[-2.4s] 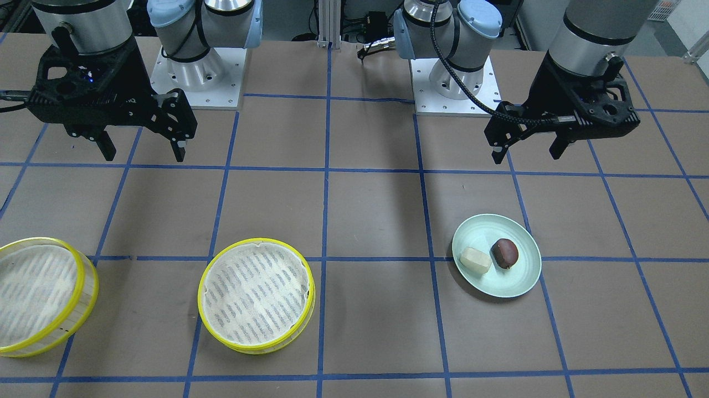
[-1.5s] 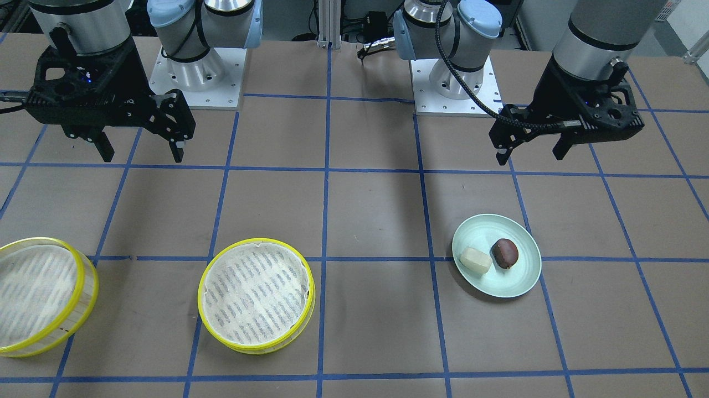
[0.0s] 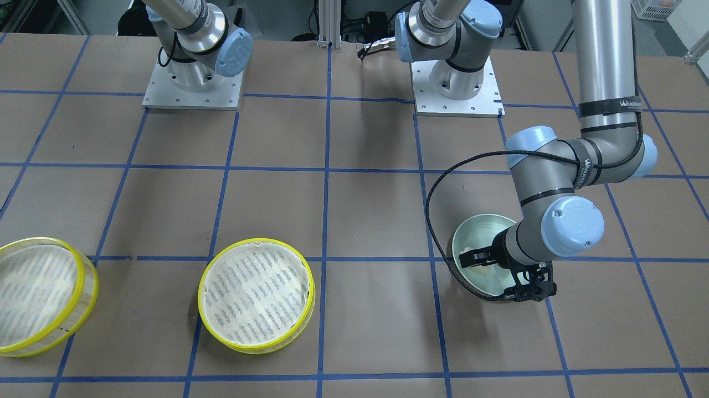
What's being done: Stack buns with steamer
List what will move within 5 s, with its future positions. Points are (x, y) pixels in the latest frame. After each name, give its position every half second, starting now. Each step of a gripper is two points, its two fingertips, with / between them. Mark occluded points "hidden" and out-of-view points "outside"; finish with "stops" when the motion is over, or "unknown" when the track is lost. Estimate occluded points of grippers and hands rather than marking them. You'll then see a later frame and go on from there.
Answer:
white bun: (475, 260) (475, 260) (475, 260) (475, 260) hidden hidden hidden hidden (285, 311) stops
yellow-rimmed steamer tray: (38, 296) (38, 296) (38, 296) (37, 294) (36, 288) (34, 282) (35, 279) (41, 279) (49, 279) (81, 276) (134, 274)
robot's left gripper: (504, 256)/(467, 263) (497, 256)/(466, 266) (474, 265)/(470, 267) (485, 270)/(482, 271) (439, 276)/(436, 277) (338, 282)/(335, 283) (284, 277)/(280, 279) (286, 273)/(261, 283) (292, 271)/(252, 284) (308, 272)/(265, 281) (416, 272)/(370, 277)
robot's right gripper: outside outside outside outside outside outside outside outside outside outside (75, 272)/(70, 272)

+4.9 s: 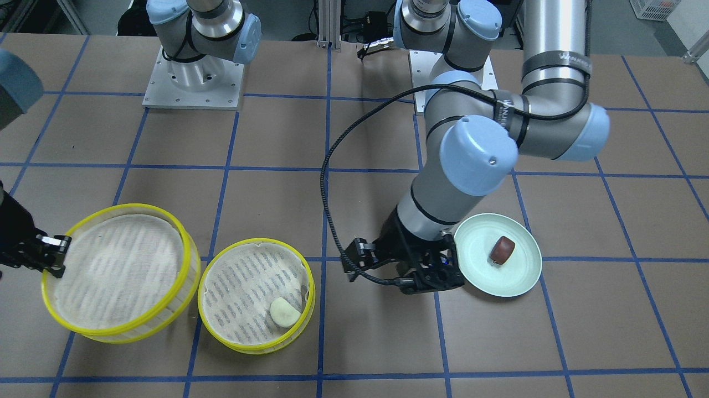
brown bun: (503, 250) (503, 250) (503, 250) (503, 250) (501, 252) (499, 254) (496, 260) (489, 271) (439, 273) (381, 273) (315, 265)
yellow-rimmed steamer tray: (122, 273) (191, 279) (240, 283) (246, 283) stops
robot's left gripper: (393, 274)/(348, 279) (499, 255)/(452, 254) (530, 245)/(491, 231) (517, 245)/(486, 224) (507, 246)/(477, 225) (514, 257)/(485, 238) (506, 261)/(496, 255) (490, 272)/(485, 270) (459, 277)/(455, 277) (386, 276)/(383, 277) (314, 267)/(311, 268)
robot's right gripper: (59, 273)/(54, 273) (153, 267)/(149, 267) (186, 277)/(181, 276) (194, 275)/(190, 274) (199, 275)/(195, 274) (203, 276)/(199, 275) (200, 277)/(195, 277) stops

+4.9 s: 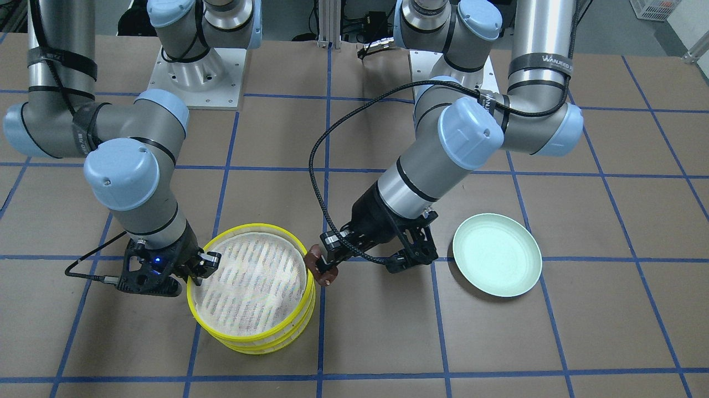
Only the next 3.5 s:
brown bun: (320, 265) (289, 262) stops
robot's left gripper: (325, 269)/(321, 270) (291, 265)/(286, 267) (294, 257)/(263, 267) (300, 255)/(261, 264) (367, 256)/(324, 261) (474, 217)/(425, 217) (547, 158)/(493, 159) (540, 150)/(486, 151)
robot's right gripper: (201, 280)/(193, 279) (207, 286)/(177, 284) (199, 278)/(148, 273) (176, 221)/(117, 216) (174, 135)/(110, 131) (175, 88)/(112, 84) (175, 98)/(112, 94) (175, 102)/(112, 99)

